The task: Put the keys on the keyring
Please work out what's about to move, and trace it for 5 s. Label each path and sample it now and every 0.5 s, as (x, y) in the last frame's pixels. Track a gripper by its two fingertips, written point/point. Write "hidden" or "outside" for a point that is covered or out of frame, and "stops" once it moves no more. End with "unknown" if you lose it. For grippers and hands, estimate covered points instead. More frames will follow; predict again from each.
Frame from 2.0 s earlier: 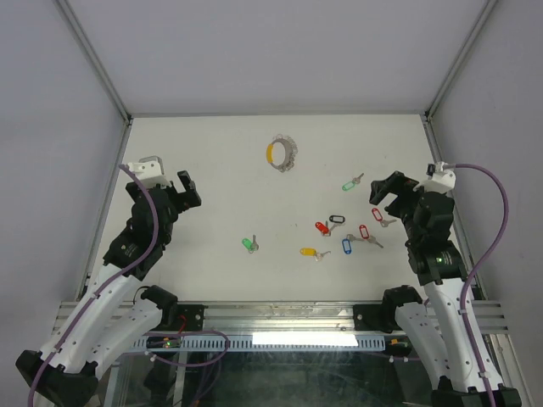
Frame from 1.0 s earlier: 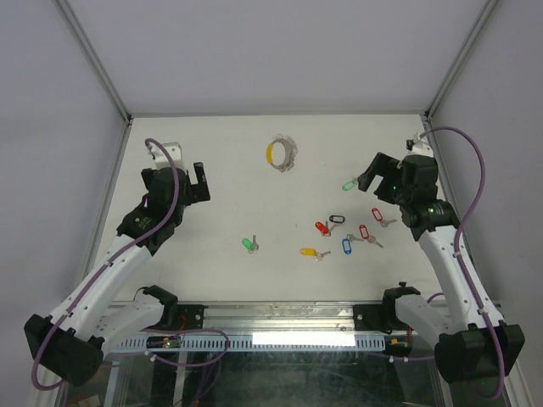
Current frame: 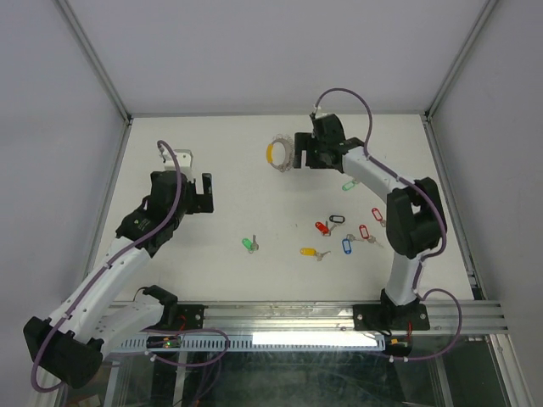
large metal keyring with yellow sleeve: (282, 153) (282, 153) (281, 163) (280, 173) (278, 205) (273, 235) (272, 237) (273, 237) (274, 238) stops
robot's left gripper: (176, 193)/(209, 194) (176, 199)/(209, 200) (177, 199)/(209, 200) (177, 199)/(210, 200) (182, 200)/(214, 201) (189, 199)/(220, 199) (215, 209)/(242, 212) stops
robot's right gripper: (296, 164)/(320, 164) (284, 158)/(306, 158) (282, 159)/(300, 158) (283, 171)/(293, 169) (286, 213)/(295, 210) (281, 244)/(298, 238) (284, 242)/(294, 238) (275, 248)/(282, 245) (277, 253)/(284, 249) (277, 257)/(283, 254) (279, 260)/(284, 258)

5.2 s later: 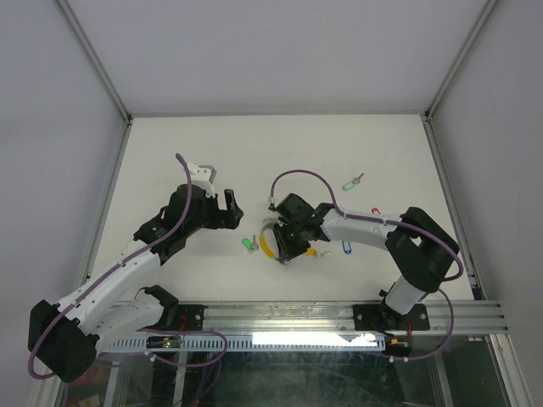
large metal keyring with yellow sleeve: (276, 242) (275, 241) (275, 235) (281, 240) (289, 227) (287, 224) (281, 226) (278, 229) (285, 237) (284, 239) (279, 237)
robot's left gripper: (214, 210)/(242, 212) (214, 210)/(242, 212) (218, 206)/(245, 210) (235, 192)/(260, 203) (260, 192)/(270, 214) (269, 199)/(273, 215) (277, 207)/(279, 221) (281, 212)/(282, 222) (283, 216)/(283, 219) (284, 219)/(284, 221) (282, 214)/(283, 216)
robot's right gripper: (281, 261)/(285, 259) (284, 260)/(285, 260) (284, 247)/(284, 247) (289, 230)/(289, 230) (296, 215)/(296, 215) (291, 206)/(291, 206) (283, 213)/(283, 213) (281, 213)/(281, 213) (280, 215)/(280, 215) (285, 223)/(286, 216) (296, 212)/(310, 193)

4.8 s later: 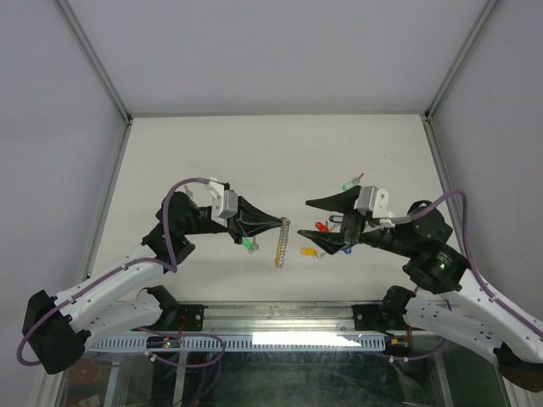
large metal keyring with yellow sleeve: (283, 242) (274, 228) (282, 238) (283, 236) (281, 242) (282, 246) (282, 249) (282, 250) (286, 247) (289, 238) (290, 242)
robot's left gripper: (283, 221)/(283, 223) (278, 207)/(278, 208) (279, 215)/(280, 216) (284, 213)/(284, 214) (286, 223)/(286, 224) (287, 225)/(287, 226) (288, 226)/(288, 227) (289, 227)/(289, 228) (289, 225)/(288, 231) (283, 204)/(286, 229) (289, 211)/(290, 223)
robot's right gripper: (297, 227)/(305, 201) (296, 216)/(315, 205) (314, 223)/(326, 213) (299, 234)/(305, 221) (295, 231)/(298, 217) (291, 236)/(291, 226) (289, 235)/(288, 225) (284, 234)/(283, 228) (284, 230)/(284, 230) (292, 215)/(292, 215) (292, 220)/(292, 220)

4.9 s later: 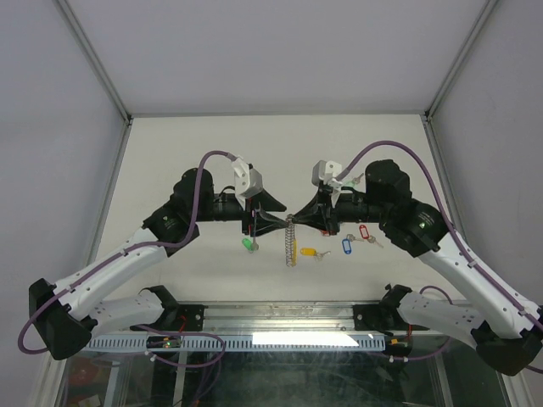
robot's left gripper: (287, 210)/(289, 224) (293, 221)/(293, 226) (294, 225)/(294, 227) (294, 226)/(294, 234) (294, 227)/(293, 233) stops
robot's right gripper: (292, 219)/(292, 219) (291, 223)/(291, 223) (292, 224)/(292, 224) (293, 228)/(293, 228) (294, 228)/(294, 228) (293, 229)/(293, 229) (292, 229)/(292, 229) (298, 231)/(299, 222) (301, 229)/(302, 220) (292, 227)/(292, 219) (290, 227)/(290, 223)

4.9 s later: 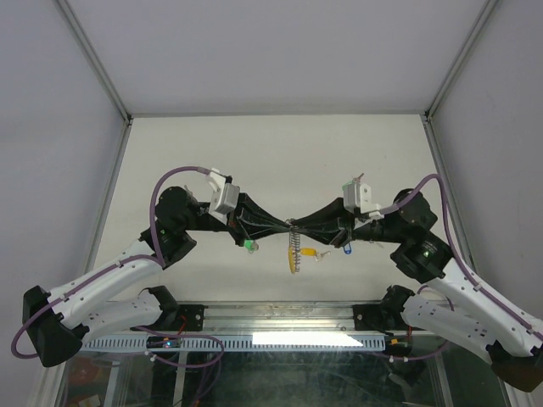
large metal keyring with yellow sleeve: (294, 247) (294, 247) (290, 246) (286, 247) (285, 246) (285, 245) (282, 237) (278, 230) (277, 233) (275, 248) (270, 256)
robot's left gripper: (290, 227)/(290, 228) (290, 225)/(290, 230) (290, 224)/(289, 230) (289, 223)/(288, 229) (289, 224)/(289, 228) (290, 225)/(290, 227) (291, 220)/(291, 222) (283, 211)/(283, 213) (278, 216)/(278, 218) (271, 231)/(271, 232) (267, 245)/(266, 246)
robot's right gripper: (290, 227)/(290, 223) (290, 225)/(290, 225) (290, 226)/(290, 226) (290, 226)/(290, 226) (288, 227)/(288, 227) (289, 226)/(289, 226) (290, 228)/(290, 221) (309, 222)/(314, 204) (307, 223)/(314, 205) (308, 238)/(311, 223) (304, 240)/(306, 227)

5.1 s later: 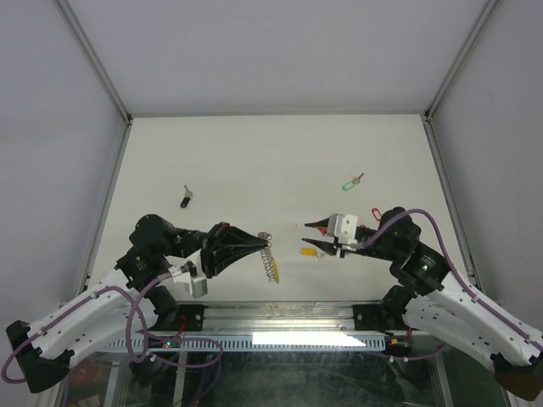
large metal keyring with yellow sleeve: (269, 258) (275, 248) (277, 235) (276, 225) stops
key with yellow tag: (314, 253) (314, 253) (314, 253) (314, 253) (314, 253) (313, 250) (312, 248) (311, 245) (303, 235) (292, 221) (286, 214)
robot's left gripper: (268, 244)/(268, 245) (272, 233)/(272, 235) (275, 217)/(275, 218) (276, 210)/(276, 211) (276, 210)/(276, 212) (276, 211)/(276, 212) (276, 211)/(276, 212) (276, 207)/(277, 208) (275, 201)/(276, 202) (274, 199)/(274, 201) (276, 204)/(276, 205)
robot's right gripper: (301, 237)/(304, 225) (300, 223)/(310, 216) (306, 235)/(318, 234) (312, 250)/(320, 249) (314, 252)/(319, 251) (315, 253)/(319, 252) (315, 252)/(316, 252) (313, 241)/(313, 241) (302, 232)/(302, 232) (290, 215)/(290, 215) (284, 209)/(284, 209)

